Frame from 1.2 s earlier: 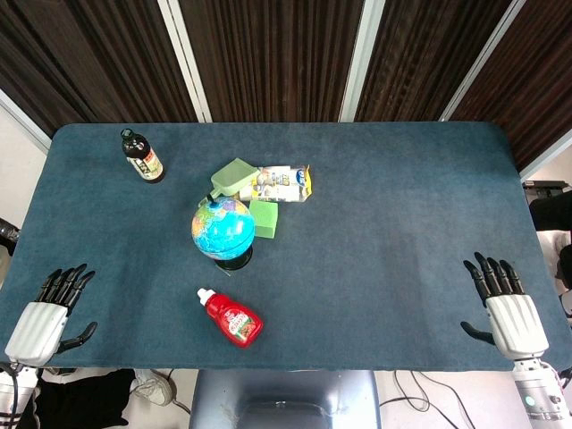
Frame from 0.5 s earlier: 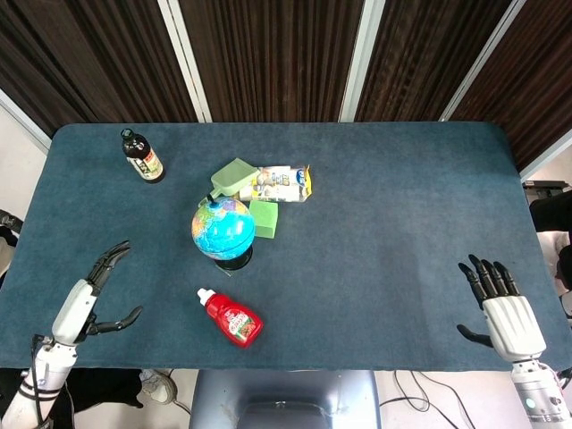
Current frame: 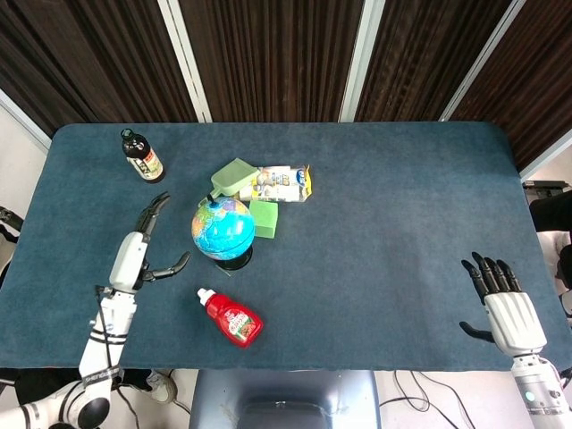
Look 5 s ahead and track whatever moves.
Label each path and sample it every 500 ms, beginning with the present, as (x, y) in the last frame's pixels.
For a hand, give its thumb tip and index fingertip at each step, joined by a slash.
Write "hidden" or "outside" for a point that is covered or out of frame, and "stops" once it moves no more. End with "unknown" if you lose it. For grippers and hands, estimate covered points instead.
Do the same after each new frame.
left robot hand: (189, 253)/(170, 197) (219, 242)/(203, 187) (224, 237)/(211, 185) (215, 234)/(199, 182) (203, 231)/(187, 181) (196, 231)/(180, 181) (203, 238)/(190, 185) (223, 243)/(214, 189) (226, 237)/(216, 184) (219, 234)/(207, 183) (209, 231)/(196, 181)
right robot hand: (459, 323)/(462, 260) (463, 320)/(467, 258) (466, 322)/(472, 259) (466, 323)/(470, 260) (466, 323)/(470, 260) (464, 322)/(469, 260) (464, 322)/(469, 260) (468, 321)/(475, 258) (473, 321)/(481, 258) stops

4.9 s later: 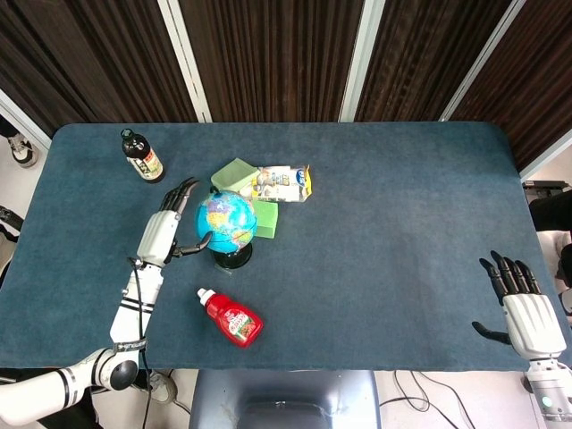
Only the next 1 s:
left robot hand: (211, 232)/(199, 181) (201, 228)/(188, 179) (195, 225)/(182, 177)

